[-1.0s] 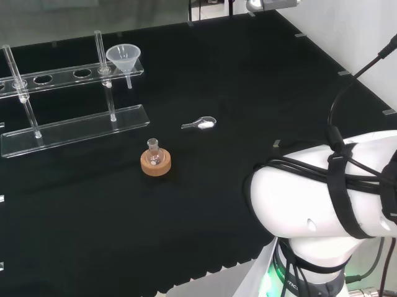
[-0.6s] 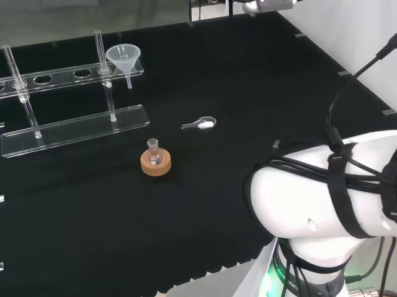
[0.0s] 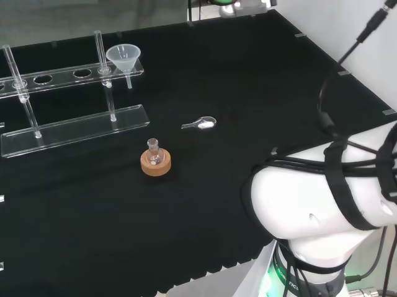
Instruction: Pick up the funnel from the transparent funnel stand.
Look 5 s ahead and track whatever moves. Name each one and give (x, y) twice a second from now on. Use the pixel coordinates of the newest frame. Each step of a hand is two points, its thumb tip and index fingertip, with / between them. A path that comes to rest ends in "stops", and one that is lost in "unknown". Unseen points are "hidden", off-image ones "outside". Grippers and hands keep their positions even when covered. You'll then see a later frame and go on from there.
white robot hand: outside outside outside (104, 4)/(123, 0) (105, 23)/(123, 0) (97, 28)/(115, 0) (89, 41)/(106, 12) (88, 53)/(103, 25) (91, 60)/(107, 33) (97, 65)/(109, 37) (102, 67)/(112, 38)

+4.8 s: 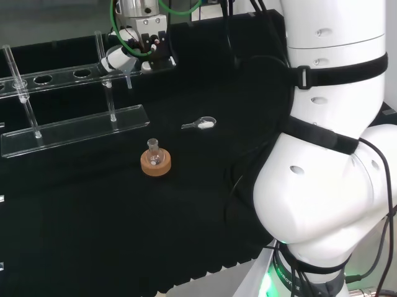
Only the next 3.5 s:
translucent plastic funnel: (124, 60) (124, 60) (124, 60) (124, 60) (125, 59) (124, 58) (124, 55) (122, 48)
white robot hand: (101, 68)/(110, 39) (103, 66)/(116, 37) (104, 65)/(117, 37) (104, 65)/(119, 39) (106, 64)/(121, 40) (107, 63)/(122, 39) (107, 60)/(122, 37) (107, 54)/(120, 30)

